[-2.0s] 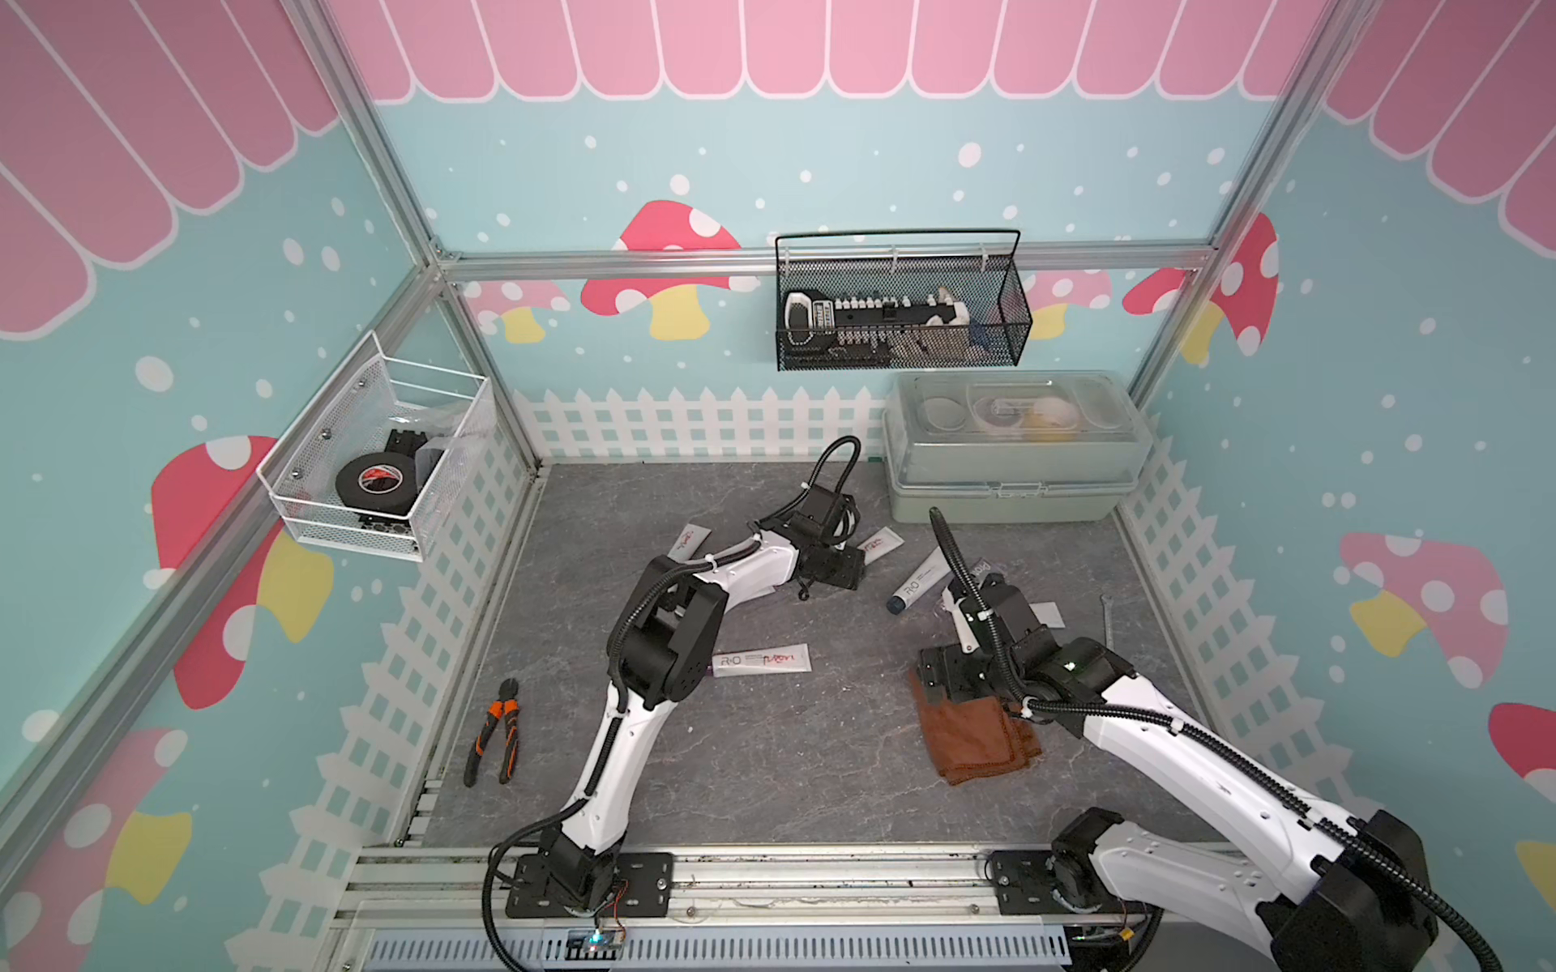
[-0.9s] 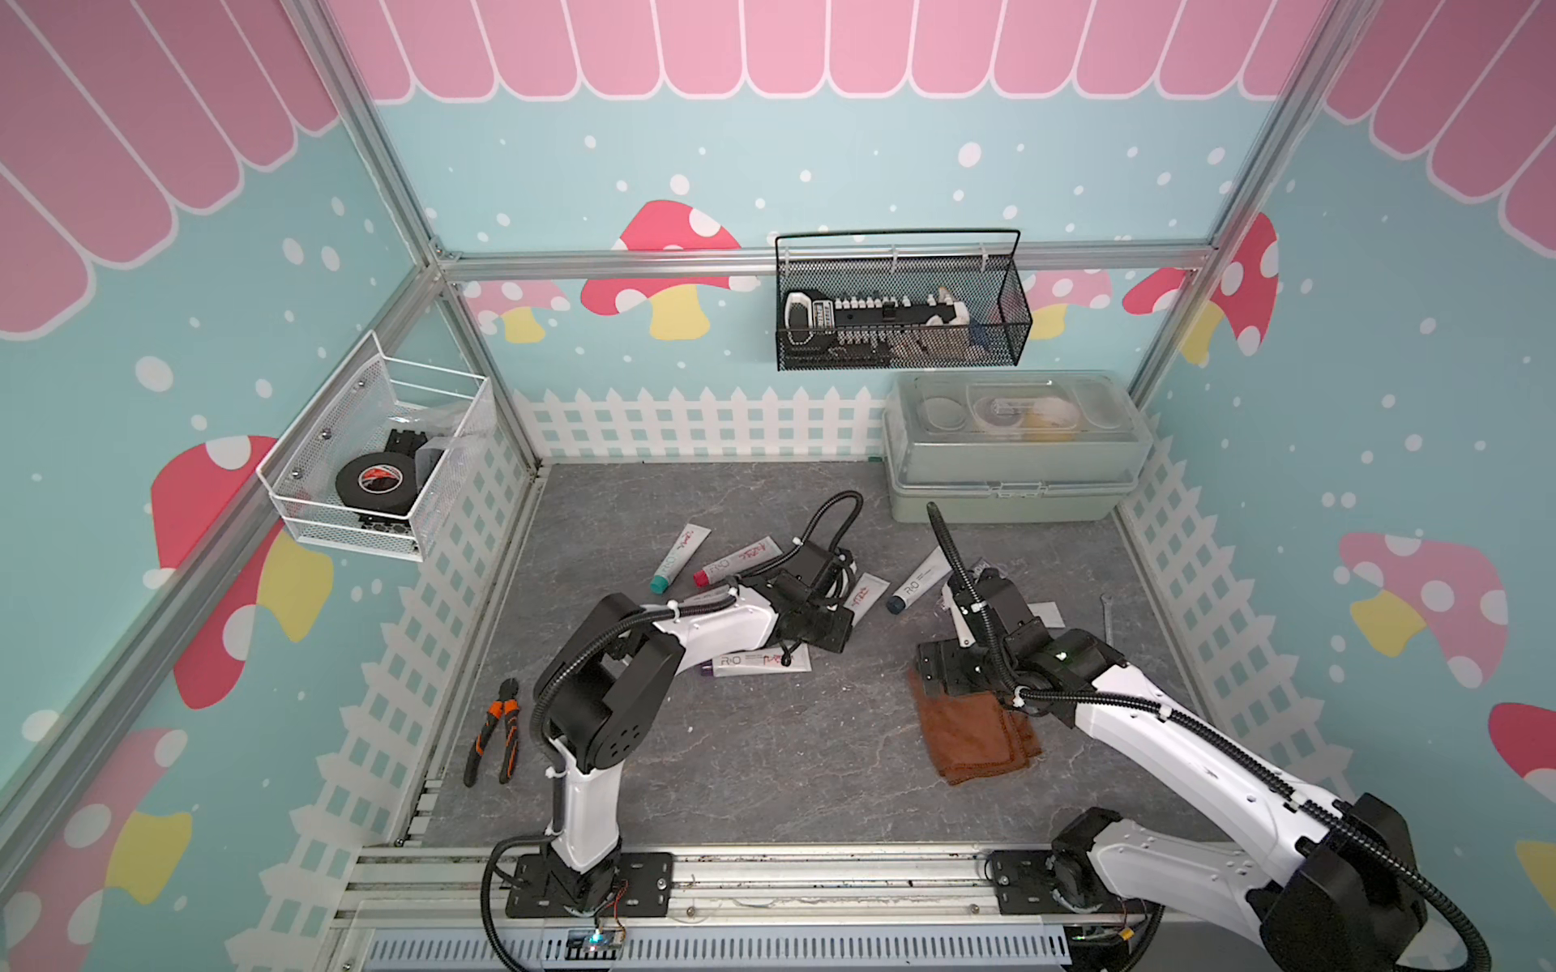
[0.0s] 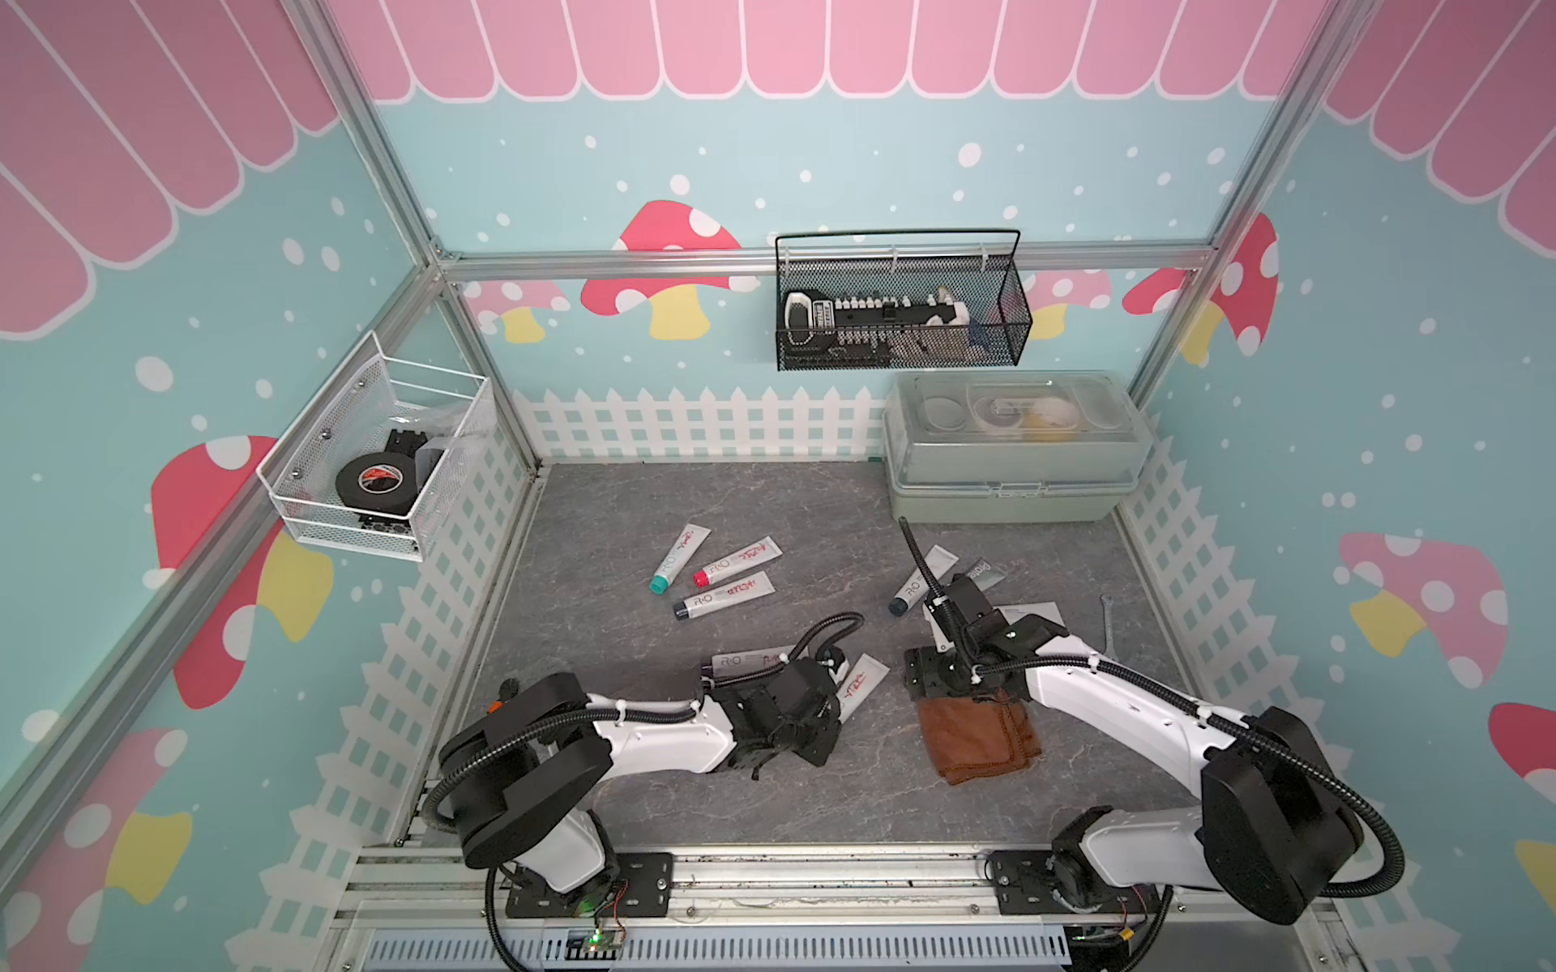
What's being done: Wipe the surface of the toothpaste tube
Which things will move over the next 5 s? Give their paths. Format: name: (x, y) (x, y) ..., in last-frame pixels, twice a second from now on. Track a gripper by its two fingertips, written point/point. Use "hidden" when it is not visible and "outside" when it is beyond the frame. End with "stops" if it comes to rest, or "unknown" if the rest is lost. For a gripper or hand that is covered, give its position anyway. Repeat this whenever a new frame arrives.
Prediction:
white toothpaste tube with teal cap: (851, 695) (865, 702) (887, 710) stops
brown cloth: (975, 724) (975, 724) (980, 724) (958, 727) (943, 739) (953, 720) (959, 721) (964, 726) (959, 727) stops
robot's left gripper: (825, 720)/(839, 729) (837, 731)/(851, 740) (860, 729)/(875, 741) stops
robot's right gripper: (906, 679)/(952, 676) (913, 685)/(940, 683) (937, 673)/(941, 672) (915, 684)/(919, 683) (893, 701)/(897, 700) (913, 674)/(917, 674) (891, 695)/(896, 695) (912, 687)/(917, 686) (893, 694)/(898, 694) (890, 696)/(895, 695) (903, 687)/(909, 686)

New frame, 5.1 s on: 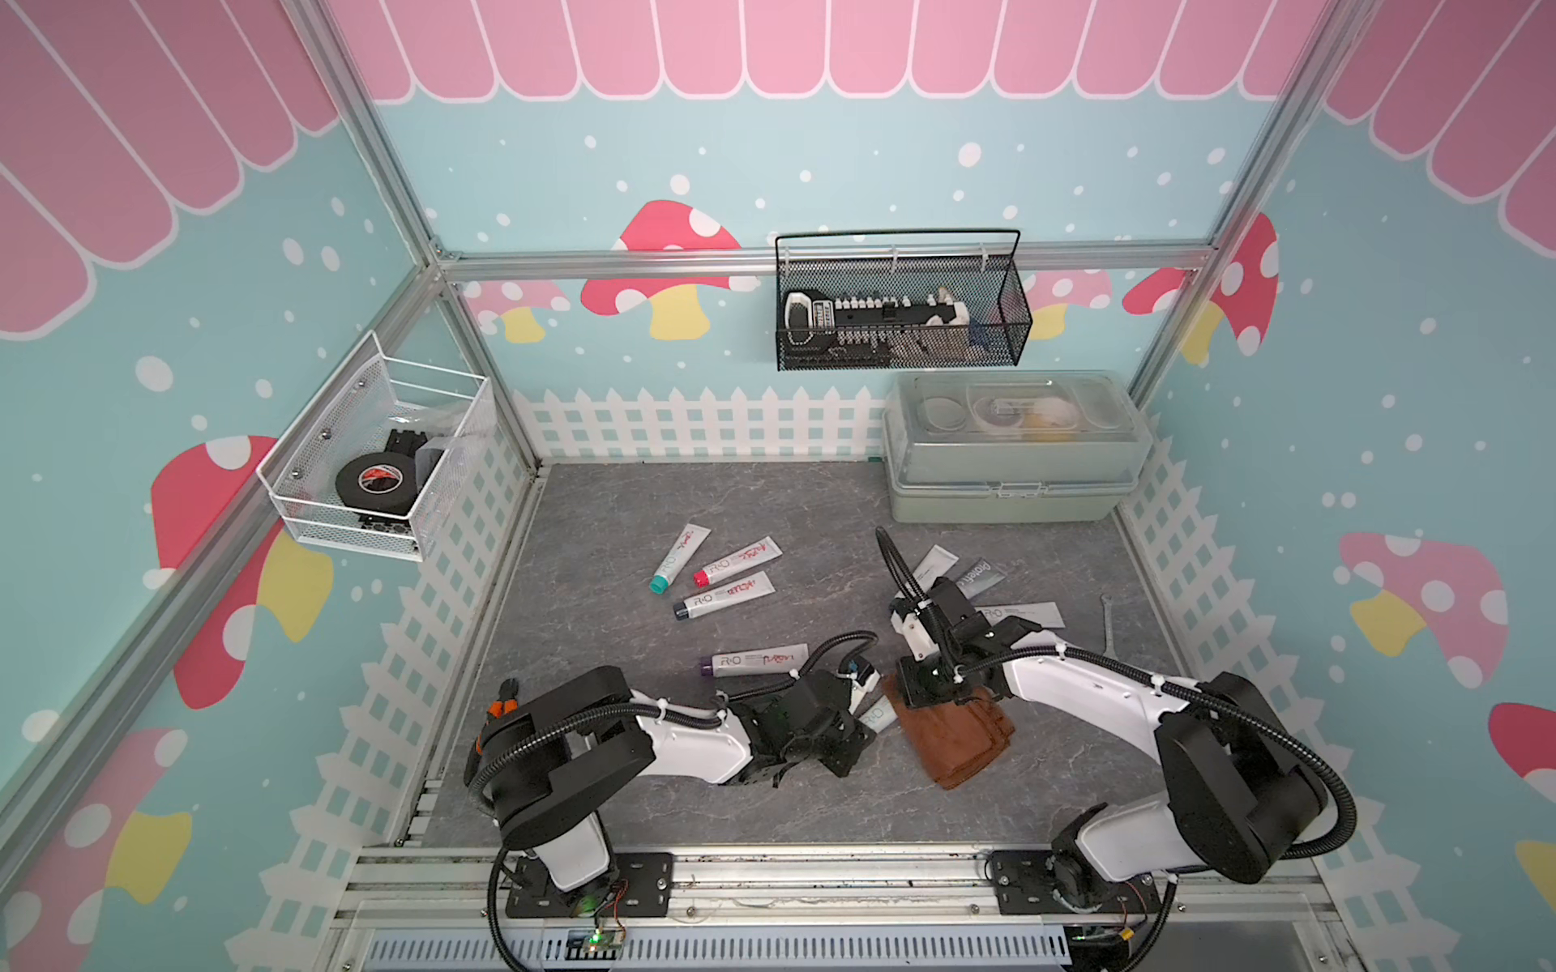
brown cloth: (951, 731) (948, 729) (975, 719) (953, 739) (970, 732) (966, 734) (965, 733) (986, 728) (958, 729) (971, 731) (984, 731)
robot's right gripper: (896, 693)/(902, 692) (900, 690)/(905, 689) (922, 680)/(928, 679) (896, 705)/(901, 704) (935, 688)/(941, 687) (902, 703)/(909, 702) (912, 692)/(919, 690) (945, 683)/(951, 682) (899, 698)/(904, 697) (904, 696)/(910, 695) (934, 691)/(940, 690)

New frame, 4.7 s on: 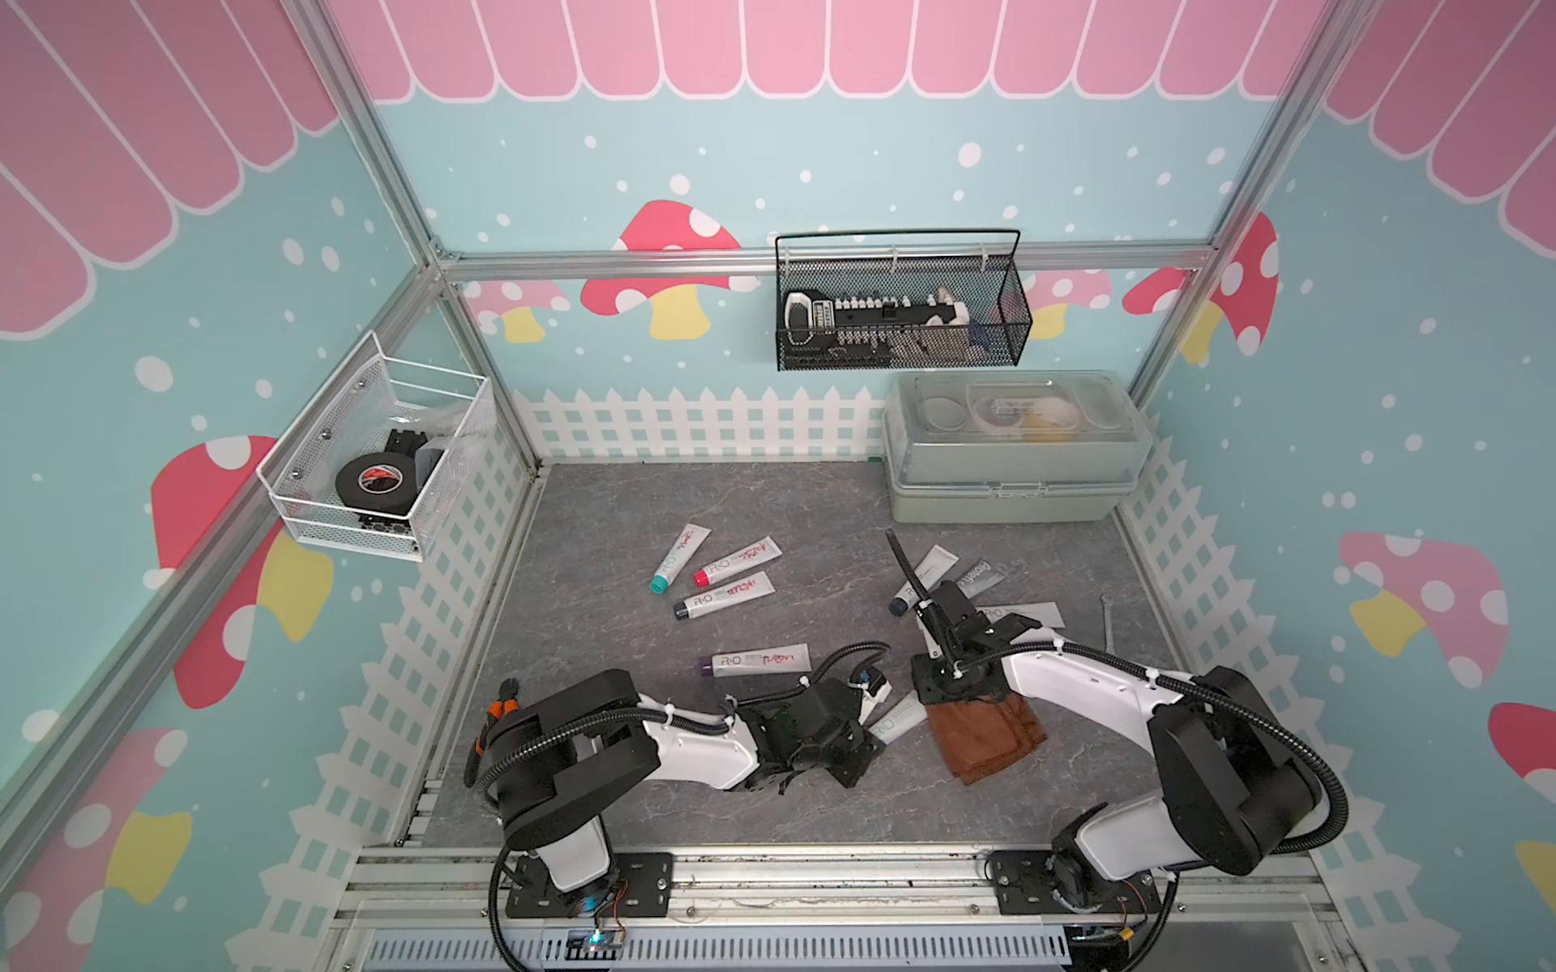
white toothpaste tube with teal cap: (900, 719) (899, 719) (898, 718) (897, 717) (851, 666) (853, 612) (865, 598) (878, 584) stops
robot's left gripper: (869, 736)/(881, 748) (869, 736)/(881, 747) (868, 736)/(881, 747) (866, 735)/(879, 746) (828, 690)/(843, 698) (837, 637)/(852, 643) (863, 594)/(878, 599) (835, 577)/(870, 589) (748, 619)/(786, 628) (746, 652)/(783, 658) (752, 673)/(789, 679)
robot's right gripper: (927, 687)/(933, 687) (912, 700)/(918, 700) (907, 702)/(913, 701) (937, 693)/(943, 692) (931, 698)/(962, 695) (934, 683)/(973, 680) stops

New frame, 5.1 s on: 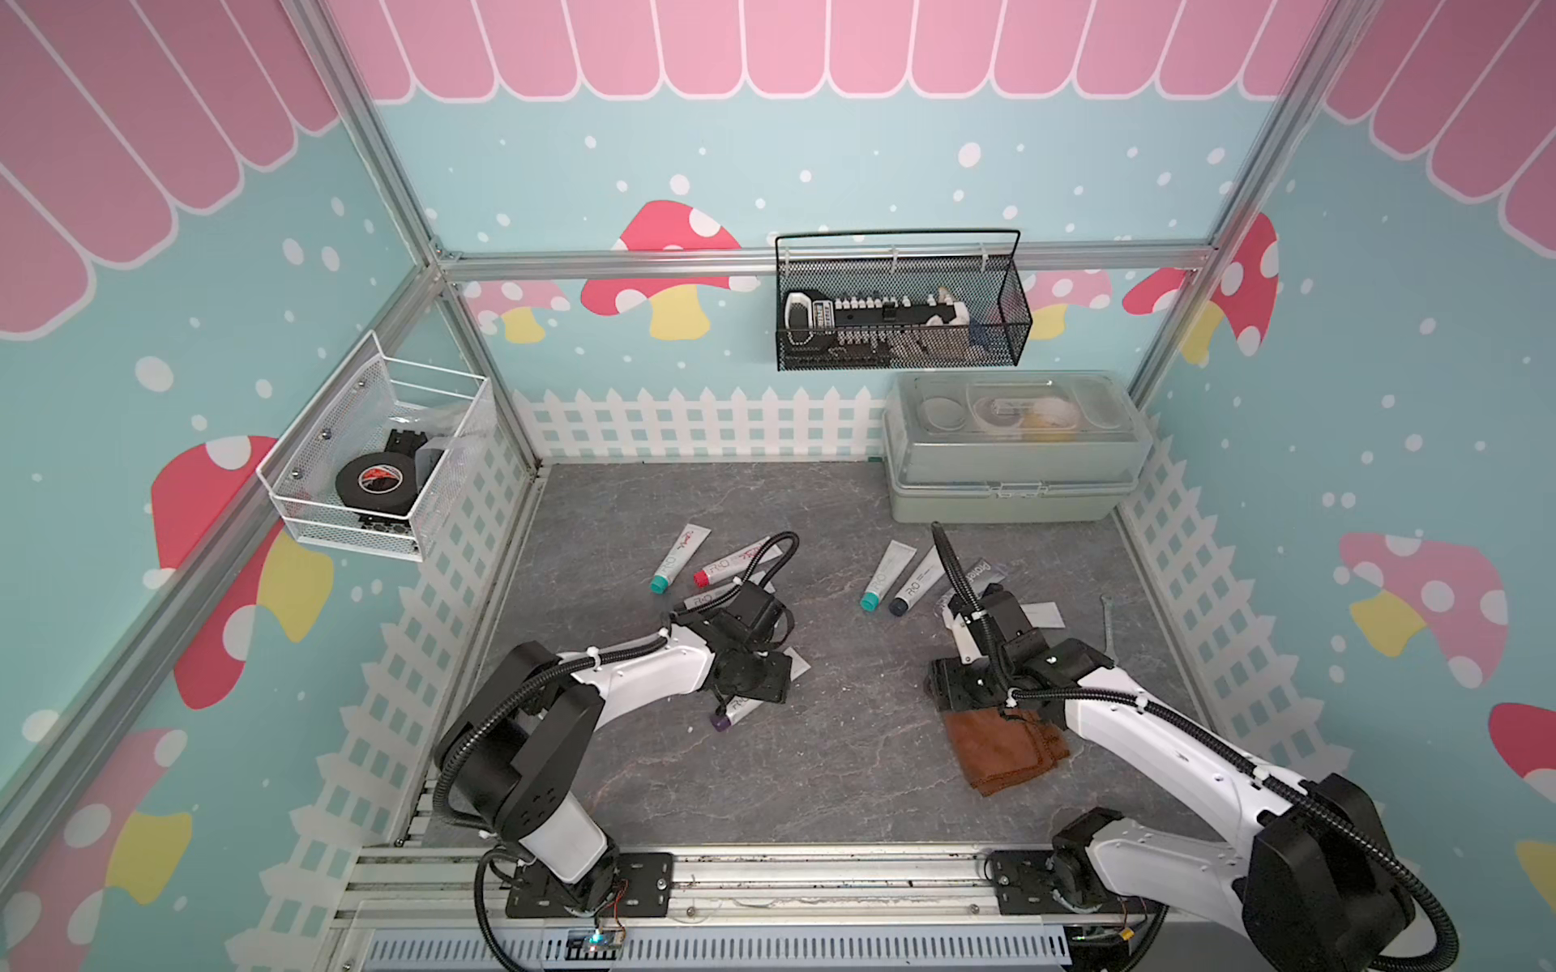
white toothpaste tube with purple cap: (761, 688) (773, 695) (821, 695) (869, 695) (873, 695) (873, 690) (885, 700) (894, 709) stops
brown cloth: (1002, 739) (1002, 739) (1002, 739) (1002, 739) (1002, 739) (1002, 739) (1004, 736) (968, 730) stops
robot's left gripper: (751, 680)/(788, 686) (769, 694)/(784, 697) (860, 696)/(874, 704) (824, 712)/(852, 730) (834, 717)/(856, 732) (842, 717)/(856, 727) (853, 724)/(865, 734) (869, 729)/(881, 740) stops
robot's right gripper: (926, 686)/(965, 682) (926, 686)/(965, 681) (928, 684)/(966, 680) (928, 686)/(966, 681) (928, 690)/(966, 685) (931, 698)/(967, 694) (953, 696)/(962, 695) (915, 698)/(920, 697) (930, 683)/(934, 682) (906, 688)/(910, 688) (925, 680)/(928, 680)

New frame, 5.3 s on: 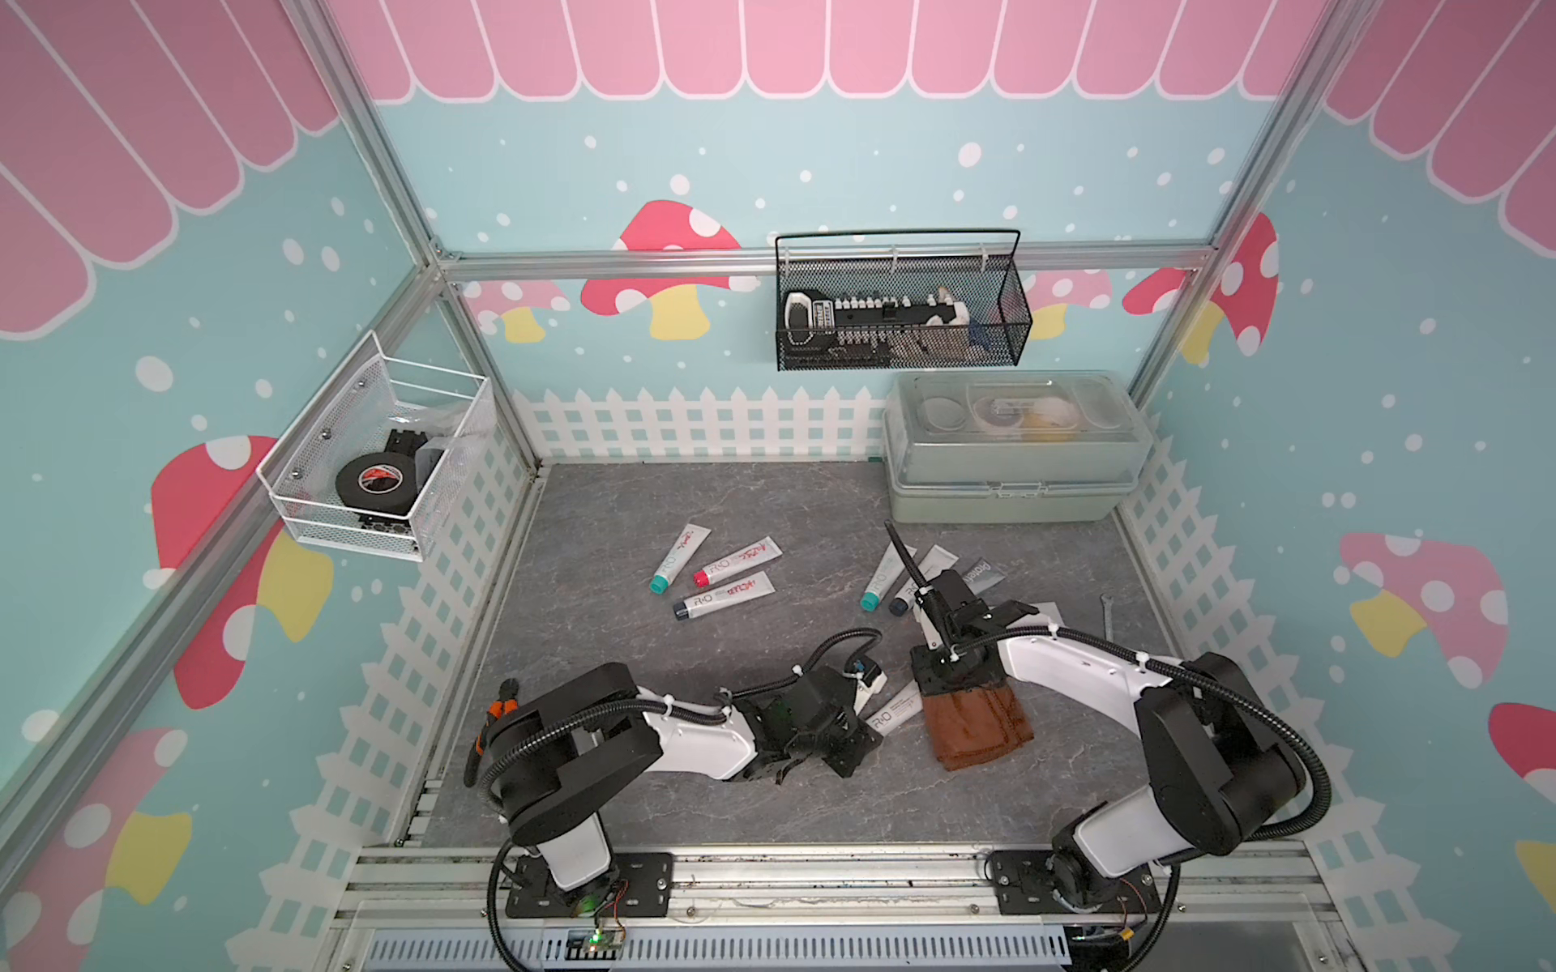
brown cloth: (972, 719) (957, 723) (966, 722) (974, 721) (980, 719) (941, 736) (964, 721) (960, 726) (967, 725) (958, 727) (951, 729)
robot's right gripper: (925, 680)/(929, 680) (900, 697)/(904, 697) (927, 680)/(931, 679) (895, 699)/(899, 698) (931, 682)/(936, 681) (890, 705)/(895, 704) (924, 676)/(928, 675) (905, 697)/(910, 696) (922, 686)/(927, 685) (916, 688)/(921, 688) (908, 689)/(912, 688)

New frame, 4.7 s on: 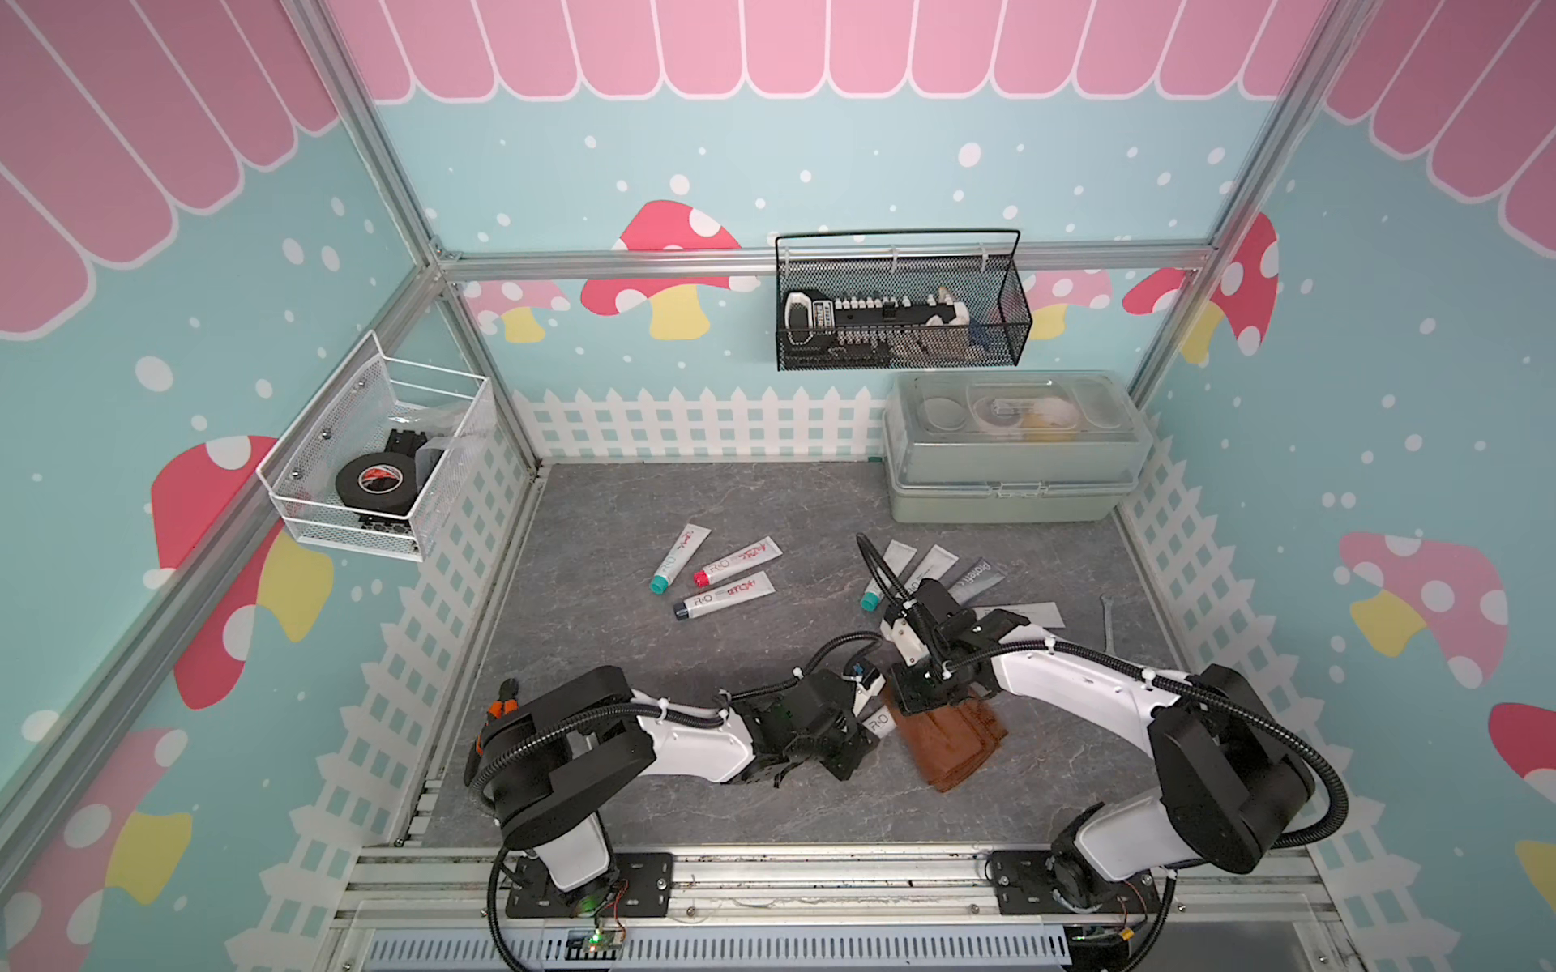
white toothpaste tube with purple cap: (892, 714) (892, 714) (892, 714) (887, 714) (885, 714) (871, 701) (852, 682) (815, 644) (838, 609) (856, 581) (856, 581)
brown cloth: (943, 731) (955, 727) (968, 722) (946, 724) (975, 719) (988, 721) stops
robot's left gripper: (863, 731)/(876, 742) (863, 731)/(876, 742) (862, 732)/(875, 743) (857, 730)/(870, 740) (854, 730)/(867, 741) (852, 732)/(864, 742) (818, 711)/(833, 720) (795, 668)/(810, 674) (833, 604)/(850, 610) (789, 563)/(825, 572) (706, 573)/(743, 575)
robot's right gripper: (894, 702)/(898, 701) (921, 680)/(926, 679) (913, 687)/(918, 686) (898, 692)/(903, 691) (925, 685)/(929, 684) (892, 705)/(896, 704) (935, 682)/(973, 675) (925, 664)/(973, 657) (924, 676)/(971, 669) stops

